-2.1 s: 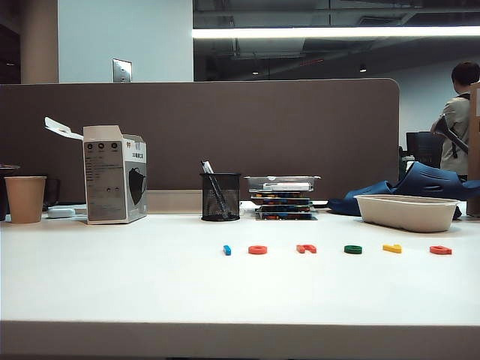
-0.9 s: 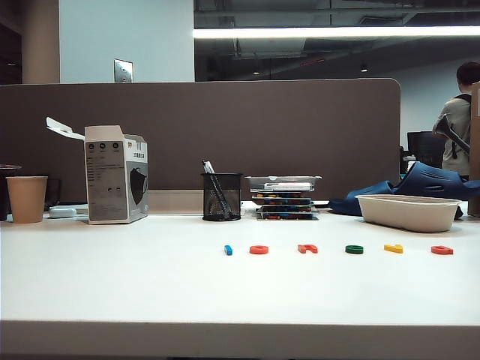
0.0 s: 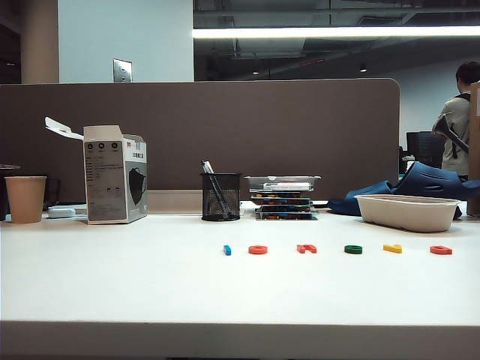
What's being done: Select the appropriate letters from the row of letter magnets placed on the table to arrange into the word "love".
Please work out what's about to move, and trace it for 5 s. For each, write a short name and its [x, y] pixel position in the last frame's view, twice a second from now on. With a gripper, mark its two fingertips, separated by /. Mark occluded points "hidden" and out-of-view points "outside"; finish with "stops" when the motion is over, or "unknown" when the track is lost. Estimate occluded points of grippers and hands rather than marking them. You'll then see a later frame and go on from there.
blue letter l magnet: [227, 250] [227, 250] [227, 250] [227, 250] [227, 250] [227, 250] [227, 250] [226, 251] [226, 253] [245, 265] [238, 271]
robot's right gripper: outside outside outside [280, 70]/[303, 85] [222, 167]/[247, 178] [211, 228]/[238, 231] [209, 231]/[235, 233] [215, 249]/[226, 249] [223, 257]/[227, 257] [242, 271]/[247, 271] [224, 278]/[246, 278]

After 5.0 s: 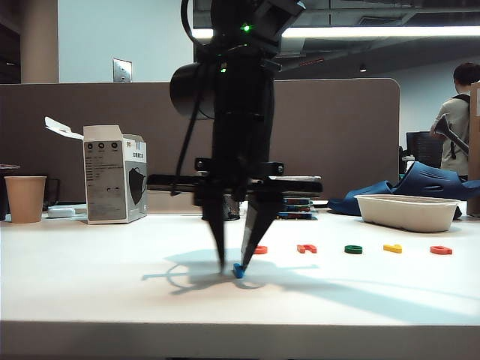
red letter o magnet: [258, 250] [258, 250] [258, 250] [258, 250] [258, 250] [258, 250] [276, 256] [292, 267] [283, 273] [287, 271] [288, 271]
robot's right gripper: [232, 277]/[239, 277] [225, 275]/[248, 274] [237, 247]/[259, 248] [249, 209]/[252, 210] [257, 231]/[258, 232] [256, 244]/[258, 244] [272, 251]/[274, 252] [308, 264]/[311, 264] [286, 267]/[288, 267] [286, 249]/[288, 249] [304, 209]/[316, 210]

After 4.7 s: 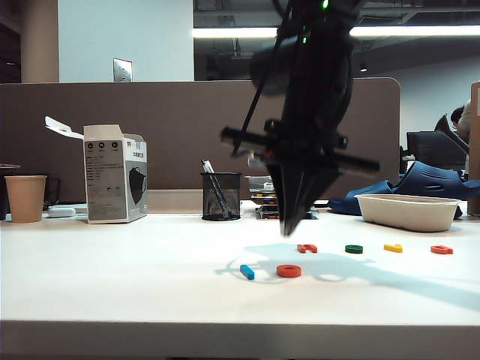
yellow letter v magnet: [392, 248] [392, 248] [392, 248] [392, 248] [393, 248] [402, 249] [412, 250] [413, 250] [408, 250] [382, 256] [352, 262]
robot's right gripper: [285, 237]/[287, 238] [333, 209]/[345, 209] [381, 222]/[393, 221] [377, 238]/[387, 237] [374, 247]/[385, 246] [381, 249]/[392, 248] [398, 250]/[406, 249] [404, 249]/[407, 249] [401, 249]/[404, 249] [399, 254]/[403, 254] [355, 259]/[359, 260]

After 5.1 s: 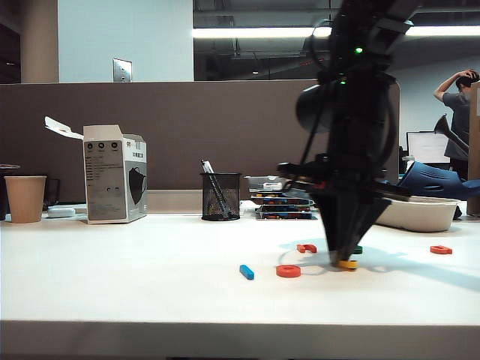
robot's right gripper: [338, 261]/[341, 261] [322, 266]/[326, 266] [327, 267]/[336, 268] [325, 255]/[335, 257] [309, 212]/[322, 212] [338, 230]/[360, 227] [338, 239]/[361, 239] [337, 243]/[361, 243] [341, 243]/[366, 242] [340, 250]/[365, 250] [342, 250]/[364, 250]

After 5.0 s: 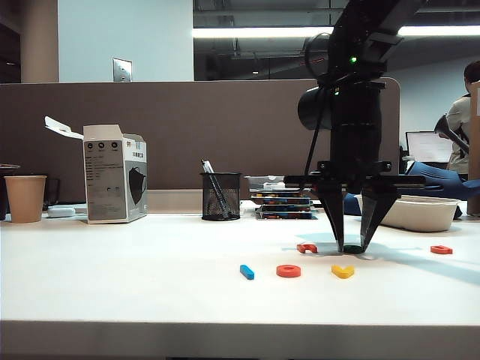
green letter e magnet: [353, 249] [353, 249] [364, 252] [368, 254] [369, 254] [369, 254] [370, 254] [370, 254] [370, 254] [368, 254] [377, 256]
robot's right gripper: [342, 250]/[364, 250] [344, 250]/[362, 250] [360, 254]/[381, 253] [354, 244]/[379, 243] [348, 241]/[373, 240] [356, 247]/[381, 245] [355, 248]/[380, 247] [356, 255]/[382, 253] [357, 255]/[381, 254] [361, 254]/[376, 254] [366, 256]/[383, 255]

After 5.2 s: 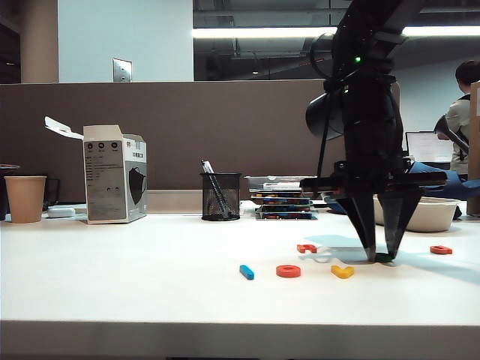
green letter e magnet: [382, 257] [384, 262] [412, 274] [410, 274] [399, 272] [389, 271] [375, 268] stops
robot's right gripper: [374, 259]/[391, 257] [374, 263]/[392, 261] [404, 282]/[424, 279] [396, 281]/[416, 279] [388, 280]/[408, 279] [371, 278]/[399, 278] [357, 264]/[384, 265] [359, 259]/[387, 260] [355, 257]/[381, 257] [367, 256]/[370, 256] [377, 260]/[380, 260]

